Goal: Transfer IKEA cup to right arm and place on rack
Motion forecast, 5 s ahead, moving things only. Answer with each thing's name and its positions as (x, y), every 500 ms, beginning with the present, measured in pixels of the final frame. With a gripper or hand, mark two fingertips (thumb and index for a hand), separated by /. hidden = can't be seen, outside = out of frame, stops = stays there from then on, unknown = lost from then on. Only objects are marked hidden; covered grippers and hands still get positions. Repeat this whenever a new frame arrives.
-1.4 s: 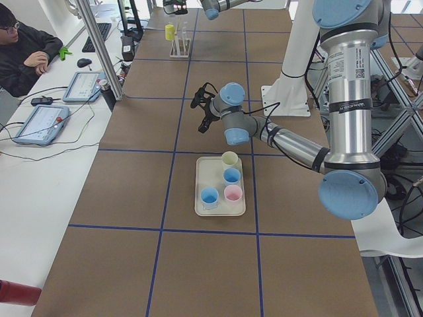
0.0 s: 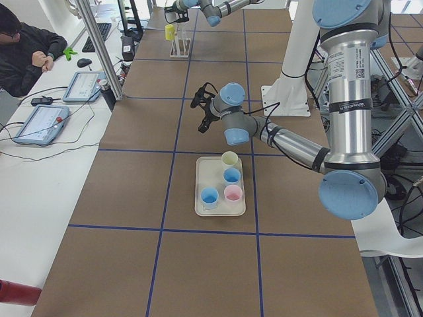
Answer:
white cup: (171, 18) (171, 20) (171, 22) (171, 24) stops
hand on the left: (45, 56)/(46, 63) (45, 56)/(46, 63) (45, 57)/(47, 63) (45, 57)/(47, 63) (45, 57)/(48, 63) (46, 57)/(49, 63) (46, 56)/(49, 63) (46, 56)/(49, 62) (37, 53)/(39, 55) (26, 49)/(28, 46) (16, 46)/(17, 38)
robot's left gripper: (200, 128)/(209, 113) (200, 128)/(209, 113) (200, 129)/(209, 113) (200, 128)/(209, 113) (200, 128)/(209, 113) (201, 136)/(210, 121) (199, 150)/(208, 135) (199, 171)/(210, 157) (198, 203)/(210, 188) (199, 213)/(210, 198) (200, 209)/(206, 200)
robot's right gripper: (174, 11)/(167, 12) (175, 12)/(168, 14) (175, 13)/(168, 14) (176, 13)/(167, 14) (176, 12)/(166, 13) (177, 17)/(166, 14) (183, 27)/(172, 19) (195, 39)/(184, 31) (202, 46)/(192, 39) stops

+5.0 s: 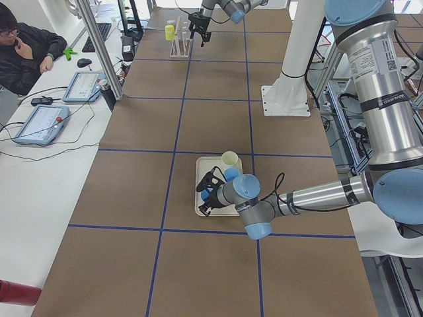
light blue cup: (210, 197) (202, 186) (195, 174) (192, 152) (196, 117) (200, 82) (208, 65) (216, 64) (220, 64) stops
hand on the left: (16, 46)/(17, 38) (11, 36)/(13, 28) (6, 27)/(9, 19) (9, 26)/(13, 21) (24, 38)/(27, 37) (39, 49)/(42, 54) (45, 55)/(48, 61) stops
hand on the right: (41, 67)/(43, 73) (41, 67)/(43, 73) (41, 67)/(43, 73) (42, 66)/(43, 72) (44, 63)/(43, 71) (45, 60)/(44, 70) stops
robot's left gripper: (200, 209)/(206, 200) (205, 201)/(205, 201) (193, 190)/(193, 189) (186, 154)/(186, 154) (194, 111)/(194, 111) (199, 83)/(199, 82) (209, 74)/(209, 73) (217, 73)/(217, 72) (223, 73)/(223, 72) (225, 73)/(225, 72) (223, 75)/(223, 75)
robot's right gripper: (202, 47)/(192, 39) (202, 47)/(192, 40) (202, 48)/(192, 41) (204, 53)/(193, 47) (210, 64)/(198, 60) (221, 74)/(207, 70) (230, 74)/(216, 71) (234, 71)/(219, 69) stops

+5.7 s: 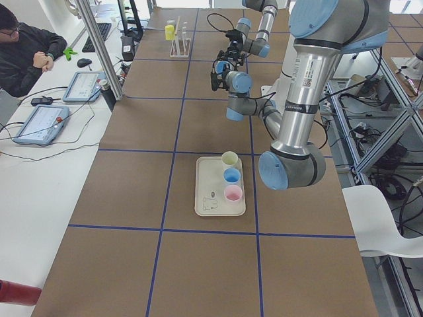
light blue cup: (222, 67) (222, 67) (221, 66) (216, 67) (205, 64) (189, 57) (180, 40) (171, 22) (167, 16) (168, 21) (168, 25)
robot's left gripper: (223, 76)/(223, 76) (223, 76)/(223, 75) (224, 78)/(223, 70) (217, 91)/(218, 74) (204, 121)/(209, 103) (197, 142)/(207, 126) stops
robot's right gripper: (234, 70)/(220, 67) (233, 69)/(220, 67) (231, 69)/(220, 67) (227, 70)/(216, 67) (210, 71)/(201, 65) (195, 62)/(188, 54) (183, 39)/(175, 32) (175, 17)/(167, 11) (171, 14)/(162, 12) (172, 19)/(163, 18) (173, 21)/(164, 21)

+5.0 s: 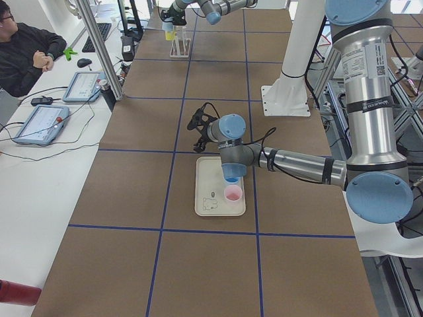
light blue cup: (168, 25) (169, 28) (169, 30) (170, 36) stops
robot's left gripper: (196, 145)/(206, 128) (196, 145)/(206, 128) (196, 145)/(206, 128) (196, 145)/(206, 128) (196, 145)/(206, 129) (196, 146)/(206, 130) (198, 156)/(207, 140) (206, 168)/(216, 152) (216, 177)/(226, 162) (221, 185)/(231, 170) (224, 183)/(228, 177)
robot's right gripper: (173, 21)/(164, 21) (174, 23)/(165, 23) (174, 25)/(166, 25) (176, 26)/(166, 26) (176, 26)/(164, 25) (177, 31)/(165, 25) (180, 39)/(169, 29) (188, 45)/(179, 37) (191, 49)/(182, 41) stops

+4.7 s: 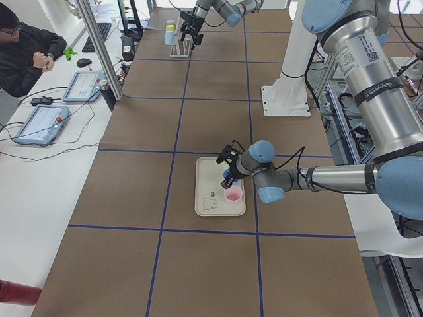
blue cup: (232, 178) (226, 174) (220, 171) (213, 162) (199, 121) (194, 83) (204, 56) (209, 50) (211, 51) (214, 53) (215, 55)
robot's left gripper: (222, 185)/(231, 173) (224, 182)/(227, 178) (224, 178)/(224, 178) (205, 169)/(205, 169) (188, 128)/(189, 128) (192, 90)/(192, 89) (205, 62)/(205, 62) (209, 59)/(209, 59) (211, 63)/(211, 62) (214, 65)/(214, 65) (216, 66)/(216, 66)
robot's right gripper: (192, 50)/(183, 42) (192, 50)/(183, 42) (192, 50)/(183, 42) (196, 55)/(186, 47) (199, 62)/(188, 55) (200, 69)/(189, 63) (205, 72)/(193, 67) (212, 70)/(199, 66) (219, 66)/(206, 64) (221, 65)/(207, 62) (222, 65)/(208, 62)

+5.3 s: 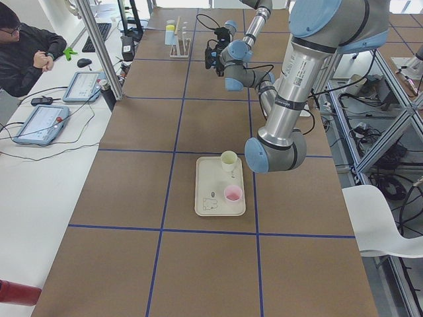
blue cup: (216, 55) (216, 55) (216, 56) (215, 56) (211, 56) (202, 56) (194, 56) (191, 46) (190, 33) (189, 21) (188, 11)
robot's left gripper: (215, 67)/(215, 67) (215, 67)/(215, 67) (215, 68)/(215, 67) (215, 68)/(215, 68) (212, 72)/(212, 61) (207, 86)/(210, 70) (196, 111)/(202, 97) (184, 130)/(193, 117) (181, 140)/(191, 128) stops
robot's right gripper: (222, 65)/(208, 62) (222, 65)/(209, 63) (222, 66)/(209, 64) (221, 66)/(210, 64) (220, 65)/(209, 63) (209, 64)/(200, 61) (199, 62)/(190, 57) (198, 48)/(189, 42) (191, 29)/(183, 22) (191, 12)/(182, 7) (192, 8)/(184, 5)

